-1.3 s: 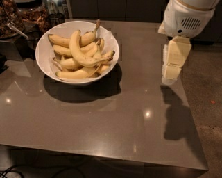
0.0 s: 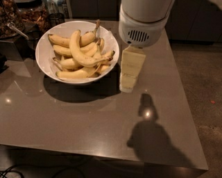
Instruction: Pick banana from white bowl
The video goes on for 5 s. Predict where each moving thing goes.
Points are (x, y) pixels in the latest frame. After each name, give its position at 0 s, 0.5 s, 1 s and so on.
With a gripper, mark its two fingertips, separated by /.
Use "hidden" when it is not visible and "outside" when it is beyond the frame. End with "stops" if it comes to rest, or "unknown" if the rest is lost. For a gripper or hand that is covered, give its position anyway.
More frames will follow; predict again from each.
robot gripper with cream fingers: (126, 90)/(126, 40) (117, 87)/(118, 38) (105, 84)/(104, 37) (94, 83)/(94, 36) (87, 79)/(89, 35) (82, 75)/(85, 35) (77, 71)/(80, 35) (73, 69)/(78, 36) (69, 67)/(76, 37) (65, 65)/(76, 39) (64, 62)/(77, 40)

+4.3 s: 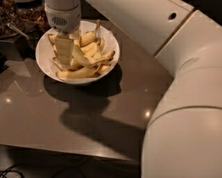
robot gripper with cream fingers: (66, 66)/(75, 38) (64, 63)/(77, 40) (64, 62)/(77, 41) (64, 62)/(78, 41) (65, 62)/(78, 41) (64, 62)/(78, 41) (64, 63)/(78, 41) (82, 48)/(104, 23) (101, 32)/(128, 0) (91, 37)/(119, 5) (82, 48)/(118, 11)

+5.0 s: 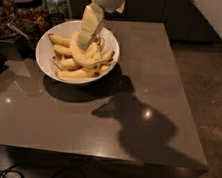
robot gripper with cream fingers: (82, 48)/(118, 11) (81, 51)/(110, 21) (79, 54)/(102, 25) (75, 57)/(96, 29) (74, 60)/(91, 33) (74, 64)/(88, 37) (74, 67)/(86, 42) (75, 68)/(87, 45) (77, 67)/(89, 48) (78, 66)/(88, 51) (79, 65)/(86, 54)

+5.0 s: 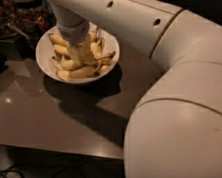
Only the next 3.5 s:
curved yellow banana: (85, 53) (91, 50) (95, 48) (96, 47) (100, 49) (102, 52) (104, 57) (104, 62)
robot gripper with cream fingers: (79, 65)/(86, 54) (88, 63)/(93, 51) (92, 62)/(97, 49) (94, 63)/(99, 49) (97, 65)/(102, 51) (98, 68)/(104, 54) (99, 73)/(105, 58) (98, 77)/(104, 62)

